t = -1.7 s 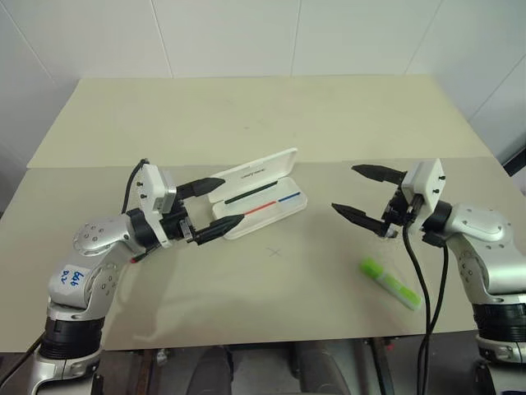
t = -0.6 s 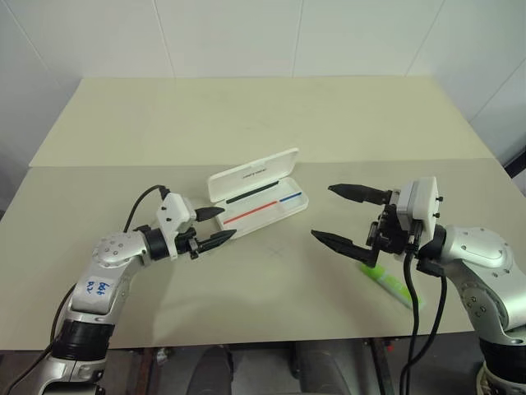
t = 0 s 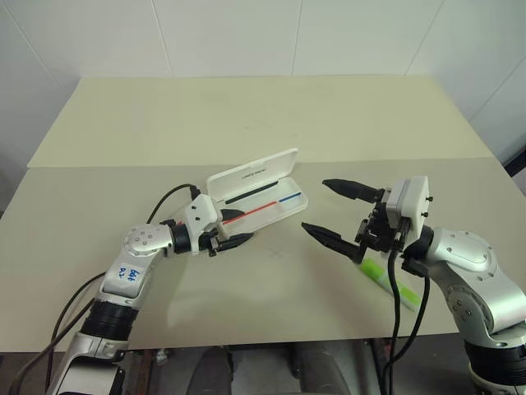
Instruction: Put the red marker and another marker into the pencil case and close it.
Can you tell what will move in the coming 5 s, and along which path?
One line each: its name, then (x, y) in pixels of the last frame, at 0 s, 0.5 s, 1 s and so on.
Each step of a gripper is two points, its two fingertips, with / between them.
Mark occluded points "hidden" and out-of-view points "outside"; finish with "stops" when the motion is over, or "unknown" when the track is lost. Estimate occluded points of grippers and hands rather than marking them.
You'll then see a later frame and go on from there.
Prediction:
white pencil case: (257, 196) (256, 192) (257, 188) (274, 208) (287, 229) (283, 237) stops
left gripper: (245, 213)/(254, 235) (244, 221)/(251, 234) (245, 226)/(248, 232) (253, 243)/(256, 249) (257, 259)/(259, 266) (251, 265)/(252, 272) (253, 266)/(253, 278) (232, 269)/(230, 300) (192, 256)/(197, 296) (145, 232)/(165, 265) (137, 235)/(158, 262)
right gripper: (321, 182)/(301, 223) (322, 176)/(299, 218) (322, 170)/(298, 213) (337, 197)/(318, 239) (349, 217)/(334, 258) (349, 214)/(332, 256) (345, 213)/(327, 255) (340, 206)/(325, 249) (332, 192)/(320, 238) (316, 184)/(310, 237) (307, 191)/(302, 245)

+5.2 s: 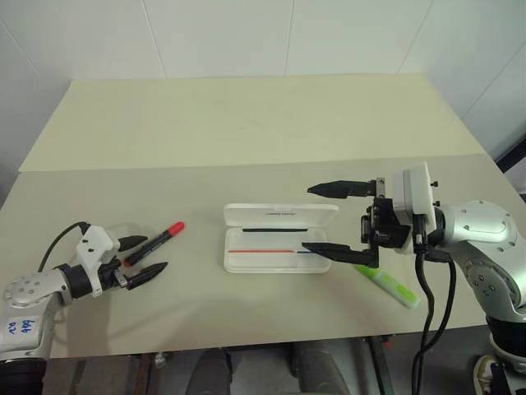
white pencil case: (279, 239) (279, 237) (279, 238) (279, 239) (279, 239) (280, 239) (283, 239) (288, 238) stops
red-capped black marker: (155, 244) (157, 243) (163, 247) (169, 251) (215, 257) (247, 250) (264, 243) (272, 237) stops
left gripper: (148, 238)/(168, 263) (155, 239)/(168, 254) (161, 244)/(171, 257) (168, 249)/(173, 259) (213, 252)/(216, 265) (246, 245)/(248, 258) (262, 237)/(263, 249) (270, 232)/(271, 246) (267, 233)/(268, 260) (234, 243)/(236, 287) (237, 235)/(239, 284)
right gripper: (307, 190)/(302, 244) (311, 186)/(305, 239) (313, 188)/(306, 240) (315, 189)/(307, 240) (316, 190)/(305, 240) (319, 199)/(307, 248) (326, 211)/(314, 260) (325, 213)/(313, 262) (332, 217)/(319, 263) (369, 235)/(353, 270) (393, 252)/(375, 280)

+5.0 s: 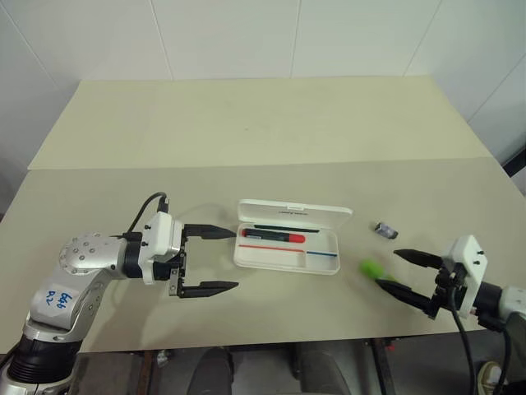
white pencil case: (289, 237) (289, 237) (287, 237) (285, 236) (284, 236) (284, 236) (285, 236) (284, 236) (284, 237) (286, 237) (279, 239)
red-capped black marker: (274, 236) (274, 236) (272, 236) (270, 235) (268, 235) (268, 236) (269, 236) (268, 235) (268, 235) (271, 236) (263, 238)
green highlighter: (391, 284) (393, 283) (390, 281) (388, 279) (369, 259) (311, 260) (276, 252) (266, 255) (264, 257) (266, 257) (259, 259)
small purple-gray eraser: (386, 230) (386, 230) (383, 230) (381, 230) (379, 229) (379, 229) (380, 229) (379, 229) hidden (382, 231) (374, 228)
left gripper: (237, 235)/(239, 284) (240, 236)/(242, 286) (238, 233)/(241, 283) (237, 231)/(240, 280) (223, 235)/(224, 284) (212, 233)/(214, 281) (211, 231)/(214, 278) (212, 229)/(216, 276) (213, 227)/(217, 274) (220, 232)/(223, 279) (236, 230)/(239, 276)
right gripper: (393, 252)/(375, 280) (376, 261)/(359, 286) (382, 266)/(368, 284) (388, 271)/(377, 282) (368, 250)/(360, 264) (307, 250)/(305, 270) (272, 241)/(270, 260) (262, 247)/(259, 263) (257, 235)/(255, 259) (313, 259)/(307, 293) (377, 227)/(359, 256)

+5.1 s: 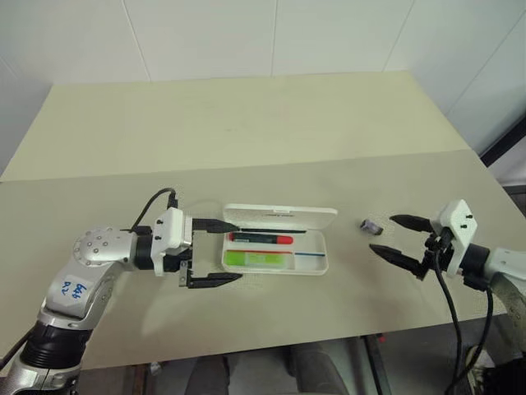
white pencil case: (277, 239) (273, 237) (267, 236) (260, 236) (259, 237) (259, 237) (262, 240) (264, 239) stops
red-capped black marker: (261, 239) (258, 237) (253, 236) (245, 237) (244, 238) (244, 238) (247, 240) (249, 238) stops
green highlighter: (257, 259) (254, 257) (249, 257) (241, 258) (240, 259) (240, 259) (243, 262) (245, 260) stops
small purple-gray eraser: (372, 227) (368, 225) (361, 221) (351, 218) (346, 221) (330, 231) (300, 249) (297, 256) stops
left gripper: (240, 229)/(242, 275) (249, 222)/(253, 267) (251, 221)/(255, 267) (251, 221)/(256, 266) (250, 221)/(255, 266) (244, 226)/(249, 271) (233, 228)/(239, 271) (231, 229)/(238, 273) (231, 226)/(238, 270) (226, 226)/(234, 270) (218, 225)/(226, 269)
right gripper: (390, 217)/(369, 244) (376, 213)/(358, 236) (370, 212)/(352, 233) (357, 213)/(344, 226) (350, 220)/(343, 226) (334, 229)/(329, 237) (303, 245)/(300, 256) (301, 251)/(298, 263) (295, 247)/(295, 272) (312, 243)/(310, 282) (342, 217)/(333, 259)

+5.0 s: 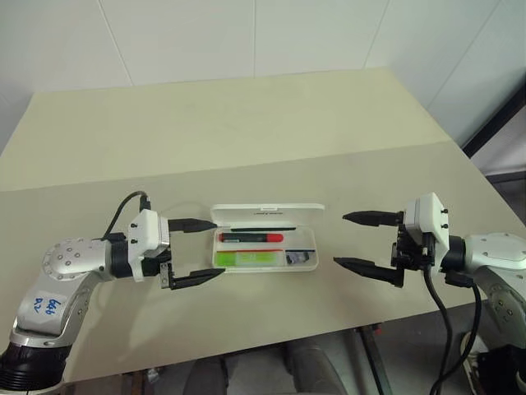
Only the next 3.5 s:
white pencil case: (266, 238) (266, 239) (270, 239) (270, 243) (270, 248) stops
left gripper: (218, 225)/(226, 269) (210, 238)/(210, 241) (199, 180)/(201, 184) (232, 201)/(232, 204) (232, 236)/(232, 240) (246, 244)/(245, 249) (251, 252)/(250, 256) (239, 236)/(239, 240)
right gripper: (342, 217)/(333, 259) (335, 215)/(326, 256) (334, 207)/(325, 248) (340, 198)/(328, 239) (343, 189)/(327, 230) (336, 187)/(317, 227) stops

